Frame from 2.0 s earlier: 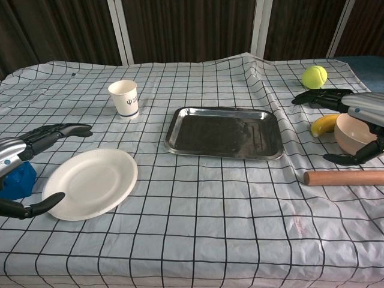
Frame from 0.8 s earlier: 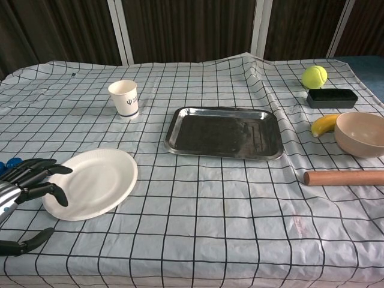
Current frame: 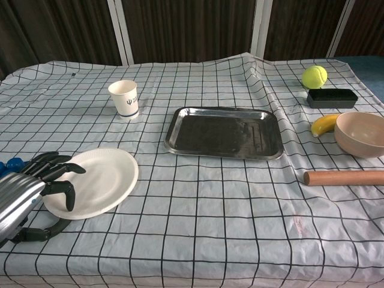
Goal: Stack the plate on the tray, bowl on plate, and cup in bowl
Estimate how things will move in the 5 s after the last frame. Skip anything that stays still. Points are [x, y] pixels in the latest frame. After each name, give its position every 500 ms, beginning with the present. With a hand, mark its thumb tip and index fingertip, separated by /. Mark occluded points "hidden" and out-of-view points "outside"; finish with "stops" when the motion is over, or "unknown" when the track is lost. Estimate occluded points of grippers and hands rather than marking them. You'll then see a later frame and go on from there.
white paper plate: [91, 184] [96, 178] [89, 156] [113, 108] [167, 100] [194, 121] [199, 134] stops
left robot hand: [70, 218]/[70, 209] [79, 209]/[77, 203] [68, 185]/[65, 181] [92, 137]/[88, 133] [150, 121]/[147, 117] [181, 137]/[180, 133] [184, 147]/[194, 123] [174, 152]/[185, 105] [135, 149]/[151, 101] [44, 133]/[61, 85] outside

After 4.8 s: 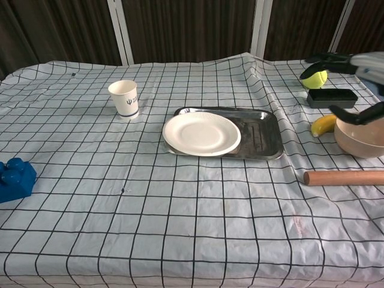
white paper plate: [202, 134] [202, 134] [204, 133] [208, 132] stops
beige bowl: [363, 134] [363, 134] [363, 134] [363, 134] [363, 134] [363, 134] [363, 134] [363, 133] [361, 123] [321, 98] [249, 90]
right robot hand: [330, 107]/[301, 77] [243, 130]/[219, 116] [193, 144]/[174, 143] [207, 143]/[190, 144] [248, 143]/[226, 131] outside outside outside [381, 138]/[378, 124] [338, 110]/[334, 96] [261, 99]/[257, 86]

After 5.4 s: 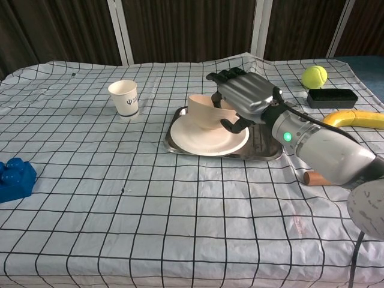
beige bowl: [214, 112] [206, 116] [211, 117] stops
white paper cup: [125, 99] [125, 99] [125, 99] [125, 99] [125, 99] [125, 99] [125, 99] [125, 99] [125, 98] [125, 88] [147, 81]
left robot hand: outside outside outside outside [28, 80]/[39, 43] [62, 87]/[73, 55] [104, 97]/[111, 77] [118, 105]/[122, 93] [124, 108]/[123, 99] [123, 100]/[121, 93] [143, 96]/[141, 87]
right robot hand: [221, 121]/[218, 109] [225, 122]/[215, 112] [256, 110]/[237, 79] [307, 97]/[290, 57] outside outside outside outside outside outside outside

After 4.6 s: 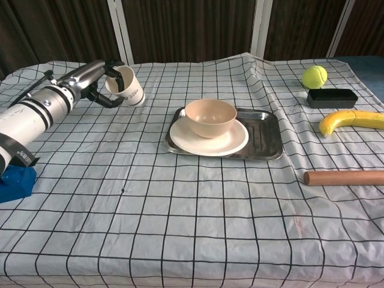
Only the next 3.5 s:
white paper cup: [125, 86] [153, 80] [179, 82] [196, 90] [203, 104] [210, 109] stops
left robot hand: [123, 98]/[121, 91] [148, 96]/[146, 86] [175, 96]/[173, 87] [193, 102]/[191, 92] [196, 108]/[199, 90] [161, 104]/[174, 68] [108, 103]/[124, 53] outside

